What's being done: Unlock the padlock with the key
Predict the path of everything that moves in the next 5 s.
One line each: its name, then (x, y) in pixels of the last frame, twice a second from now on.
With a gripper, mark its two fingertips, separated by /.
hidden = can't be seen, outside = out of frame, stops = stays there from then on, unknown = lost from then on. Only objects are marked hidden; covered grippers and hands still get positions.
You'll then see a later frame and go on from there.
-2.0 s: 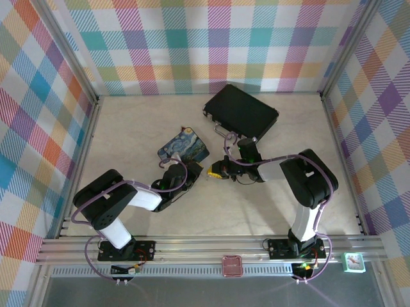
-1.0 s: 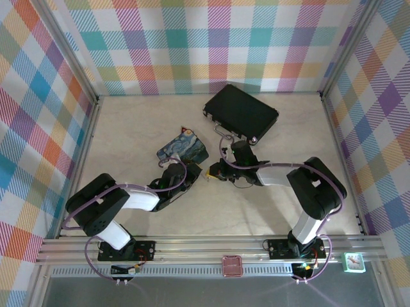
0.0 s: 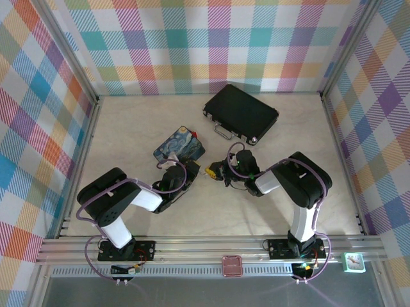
Starry Night tin box: (179, 147) (179, 146) (183, 149) (184, 149) (185, 150) (188, 150) (192, 151) (192, 151) (192, 150) (192, 149) (192, 146)
small padlock: (198, 168) (197, 167) (201, 165) (202, 166) (204, 167) (206, 169) (209, 171) (208, 171) (209, 170) (208, 168) (206, 164)
small keys on a ring: (205, 173) (205, 172) (208, 172) (208, 172) (208, 172) (210, 173) (212, 176) (211, 177) (208, 181) (208, 178) (207, 172)
robot's left gripper: (198, 166)/(199, 165) (197, 166)/(198, 164) (200, 164)/(201, 162) (201, 165)/(202, 163) (204, 166)/(205, 164) (207, 167)/(208, 166) (209, 170)/(210, 168) (208, 169)/(209, 168) (208, 168)/(210, 167) stops
robot's right gripper: (206, 169)/(206, 170) (205, 168)/(205, 169) (207, 168)/(207, 168) (206, 170)/(207, 170) (207, 167)/(207, 167) (211, 165)/(214, 167) (212, 168)/(215, 171) (210, 170)/(212, 173) (208, 175)/(209, 178) (209, 173)/(210, 175) (210, 171)/(210, 171)

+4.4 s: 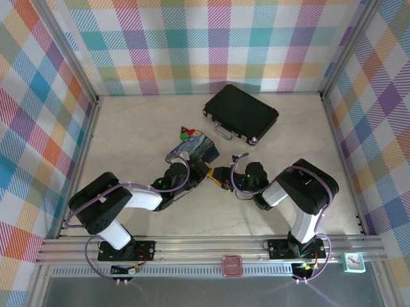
Starry Night tin box: (192, 150) (192, 146) (190, 142) (188, 139) (197, 148) (203, 156) (210, 163) stops
small padlock: (209, 169) (207, 164) (204, 159) (201, 156) (208, 170) (212, 181) (218, 188) hidden hidden hidden hidden
small keys on a ring: (208, 179) (207, 173) (205, 167) (204, 164) (210, 175) (214, 187) (219, 194) hidden hidden hidden hidden
robot's left gripper: (209, 168)/(210, 166) (208, 166)/(209, 165) (203, 153)/(204, 152) (198, 154)/(199, 153) (207, 171)/(208, 170) (213, 179)/(214, 178) (206, 188)/(220, 178) (161, 175)/(176, 161) (162, 170)/(177, 157) (163, 168)/(178, 155) (165, 161)/(182, 151)
robot's right gripper: (208, 173)/(210, 176) (210, 173)/(210, 173) (205, 158)/(205, 158) (202, 158)/(202, 159) (222, 156)/(224, 161) (240, 161)/(249, 163) (241, 168)/(252, 170) (212, 185)/(226, 180) (212, 192)/(224, 183) (213, 192)/(221, 185) (211, 189)/(215, 185)

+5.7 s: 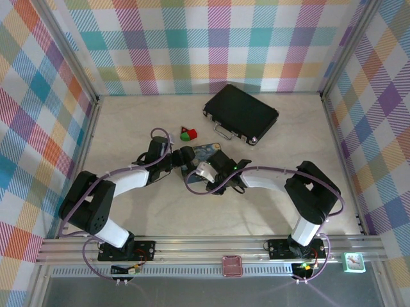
Starry Night tin box: (203, 163) (209, 158) (210, 157) (207, 153) (205, 153) (206, 152) (208, 152) (208, 152) (205, 152) (205, 152) (209, 152)
small keys on a ring: hidden (215, 192) (213, 192) hidden hidden hidden hidden hidden (213, 179) (211, 177) (208, 175)
robot's left gripper: (180, 159)/(193, 153) (191, 149)/(204, 144) (181, 147)/(194, 140) (176, 161)/(184, 155) (189, 168)/(194, 165) (194, 164)/(196, 163) (197, 166)/(200, 164) (200, 164)/(201, 164) (196, 165)/(196, 165) (190, 166)/(191, 166) (186, 167)/(186, 167)
robot's right gripper: (209, 189)/(212, 183) (206, 183)/(208, 179) (204, 177)/(204, 177) (199, 173)/(199, 172) (198, 172)/(198, 172) (200, 172)/(200, 172) (201, 172)/(201, 172) (201, 177)/(206, 169) (207, 154)/(217, 149) (213, 150)/(222, 149) (214, 150)/(227, 150)

